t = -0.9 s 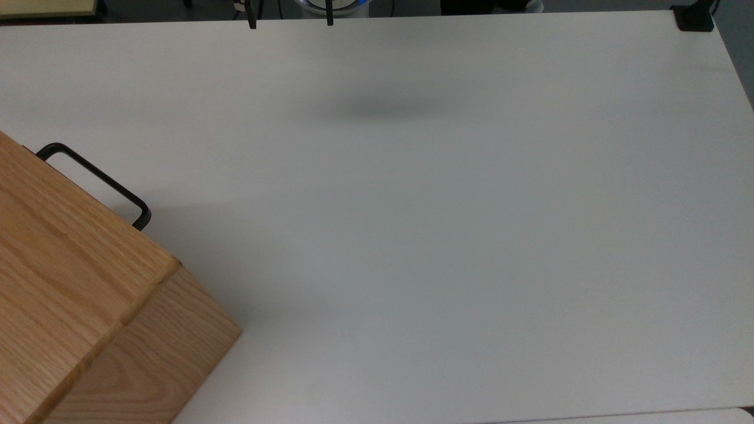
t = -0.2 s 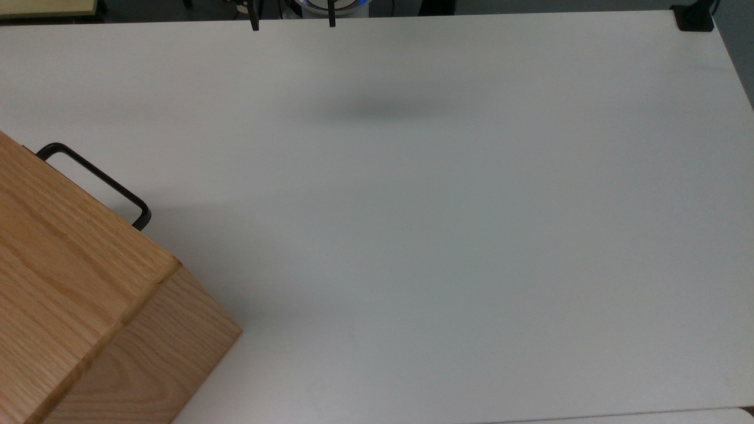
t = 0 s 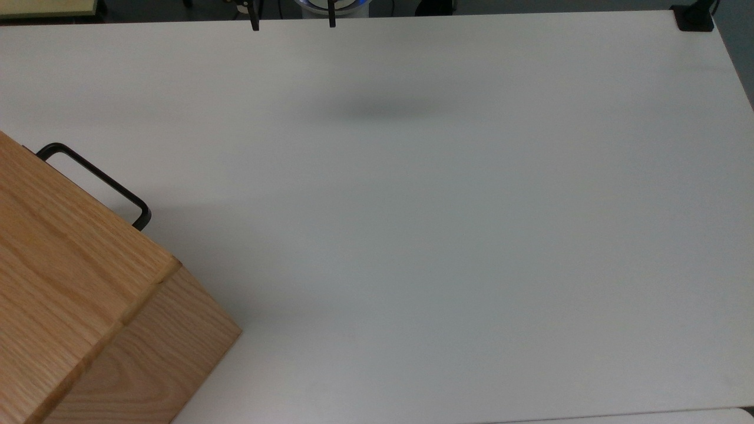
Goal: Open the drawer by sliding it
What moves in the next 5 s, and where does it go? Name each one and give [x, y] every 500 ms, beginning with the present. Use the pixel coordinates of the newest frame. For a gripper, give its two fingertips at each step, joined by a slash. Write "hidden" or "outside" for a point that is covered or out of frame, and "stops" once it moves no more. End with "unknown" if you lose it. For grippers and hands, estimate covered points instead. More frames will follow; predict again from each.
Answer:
wooden drawer with black handle: [35, 278] [35, 278] [35, 278] [35, 278] [35, 278] [35, 278] [35, 278] [43, 269] [75, 235] [108, 200] [134, 172]
gripper: [260, 30]/[329, 28] [258, 26]/[325, 32] [247, 40]/[268, 71] [193, 109]/[181, 124] [125, 134]/[106, 144] [108, 155]/[88, 166] [103, 168]/[88, 177] [101, 168]/[91, 173] [141, 131]/[133, 136] [172, 103]/[166, 109] [196, 82]/[190, 88]

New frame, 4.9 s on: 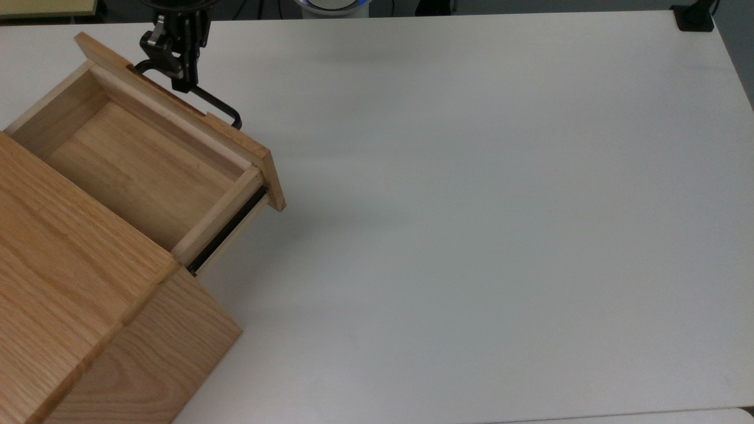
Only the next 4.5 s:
wooden drawer with black handle: [130, 177] [150, 156] [158, 147] stops
gripper: [190, 87]/[184, 93] [215, 66]/[210, 73] [229, 55]/[223, 66] [232, 16]/[210, 50] outside/[262, 24] [287, 22]/[340, 52] [282, 33]/[346, 50] [285, 31]/[351, 41] [287, 30]/[354, 34] [285, 32]/[351, 33]

